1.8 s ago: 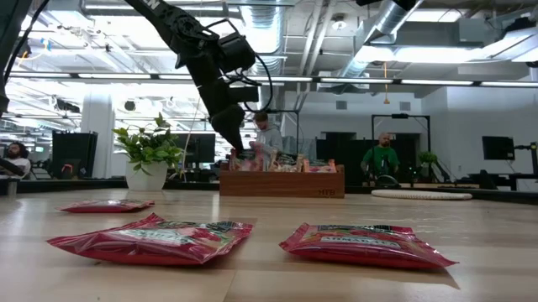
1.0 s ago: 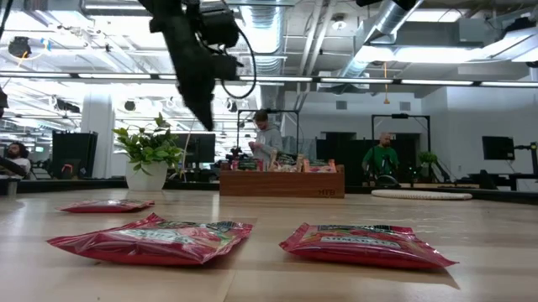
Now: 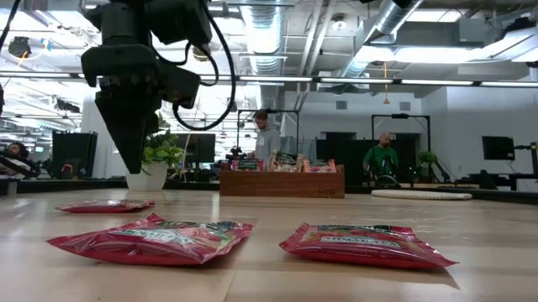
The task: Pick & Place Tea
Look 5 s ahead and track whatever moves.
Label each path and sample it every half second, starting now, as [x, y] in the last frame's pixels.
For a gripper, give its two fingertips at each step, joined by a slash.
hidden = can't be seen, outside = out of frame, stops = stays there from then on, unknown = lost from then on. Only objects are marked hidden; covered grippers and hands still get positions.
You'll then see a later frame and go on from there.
red tea packet: [108, 206] [108, 206] [116, 200] [119, 200] [133, 204] [198, 154] [233, 137] [248, 141] [250, 159] stops
robot's left gripper: [134, 174]/[133, 169] [136, 183]/[133, 181] [132, 205]/[130, 207] [132, 206]/[132, 206] [141, 201]/[141, 201] [190, 139]/[190, 139] [231, 118]/[231, 118] [247, 119]/[247, 119] [249, 140]/[249, 140] [245, 147]/[245, 147] [248, 142]/[248, 142]
robot's right gripper: outside/[360, 0] outside outside outside outside outside outside outside outside stops

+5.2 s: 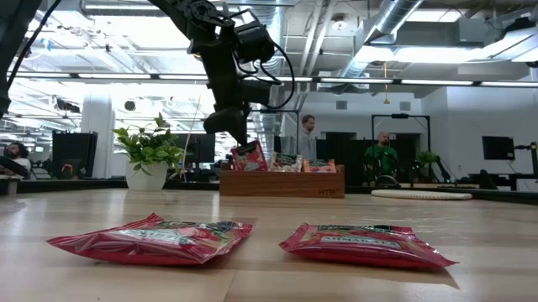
red tea packet: [250, 159] [249, 160] [248, 161] [246, 162] [247, 161] [248, 164] [248, 167] [248, 168] [247, 174] stops
robot's left gripper: [247, 144]/[247, 144] [242, 143]/[242, 143] [245, 143]/[245, 143] [244, 144]/[244, 144] [241, 146]/[241, 146] [247, 145]/[247, 145] [246, 143]/[245, 145] [249, 147]/[248, 148] [253, 167]/[251, 169] [257, 162]/[256, 164] [212, 107]/[211, 104]

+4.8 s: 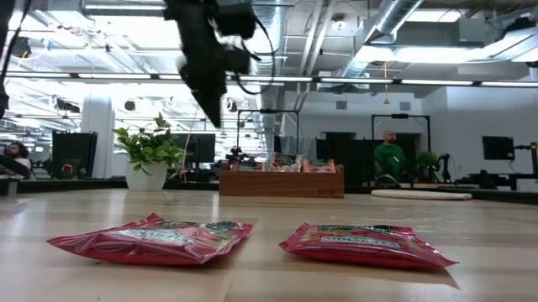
red tea packet: [153, 240] [153, 240] [153, 240] [153, 240] [153, 240] [153, 240] [153, 240] [153, 240] [158, 223] [166, 219] [167, 219]
robot's left gripper: [235, 135]/[234, 136] [235, 81]/[235, 75] [231, 97]/[233, 91] [245, 77]/[246, 70] [233, 88]/[234, 82] [205, 153]/[205, 150] [197, 157]/[192, 143] [183, 203]/[173, 195] [174, 226]/[166, 232] [186, 200]/[184, 208] [193, 176]/[187, 180]
robot's right gripper: outside outside outside outside [466, 26]/[460, 38] [453, 38]/[449, 48] [448, 42]/[443, 52] stops

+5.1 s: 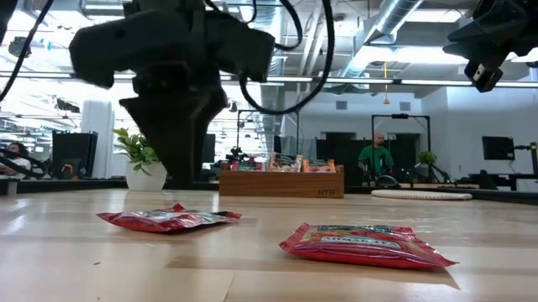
red tea packet: [167, 219] [171, 213] [188, 208] [210, 196] [245, 140] [252, 122] [252, 133] [248, 148] [248, 153] [246, 168] [247, 168]
robot's left gripper: [193, 176]/[186, 181] [183, 221]/[171, 226] [181, 229]/[181, 229] [202, 189]/[202, 189] [223, 126]/[223, 126] [237, 97]/[237, 97] [241, 113]/[241, 113] [242, 130]/[242, 130] [240, 134]/[240, 134] [240, 149]/[240, 149] [240, 150]/[240, 150]

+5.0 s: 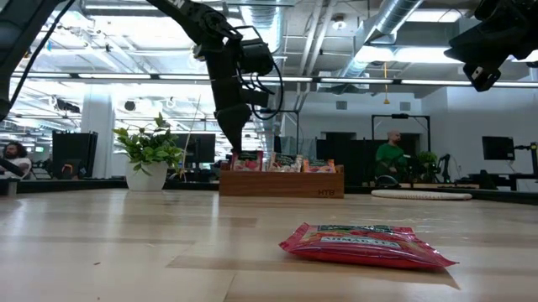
red tea packet: [365, 246] [365, 246] [365, 246] [365, 246] [365, 246] [365, 246] [365, 246] [365, 246] [360, 243] [346, 237] [319, 228]
robot's left gripper: [240, 150]/[240, 150] [238, 149]/[239, 151] [251, 111]/[248, 106] [284, 145]/[277, 138] [335, 155]/[335, 148] [169, 166]/[163, 168] [125, 128]/[122, 126] [89, 100]/[87, 94] [77, 90]/[73, 82] stops
robot's right gripper: [449, 46]/[444, 54] [449, 46]/[444, 54] [449, 46]/[444, 54] [449, 46]/[445, 54] [448, 41]/[444, 50] [447, 5]/[442, 17] outside outside [347, 154]/[347, 154] [361, 219]/[361, 219] [279, 194]/[279, 194]

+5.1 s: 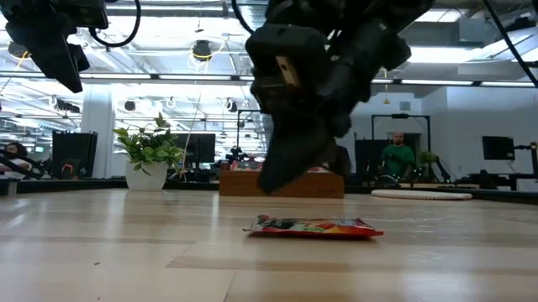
red tea packet: [313, 226] [313, 226] [298, 232] [247, 223] [235, 204] [228, 202] stops
robot's left gripper: [79, 91]/[75, 83] [80, 89]/[75, 82] [84, 86]/[80, 78] [84, 84]/[79, 76] [85, 83]/[80, 75] [92, 75]/[87, 65] [95, 69]/[89, 58] [165, 84]/[161, 76] [235, 126]/[238, 121] [227, 147]/[232, 143] [225, 156]/[233, 149]
robot's right gripper: [267, 189]/[267, 189] [342, 184]/[342, 184] [325, 236]/[325, 236] [236, 219]/[236, 219] [230, 202]/[230, 202] [185, 116]/[185, 116] [304, 57]/[304, 57] [385, 7]/[385, 7] outside [460, 7]/[460, 7] [465, 7]/[465, 7]

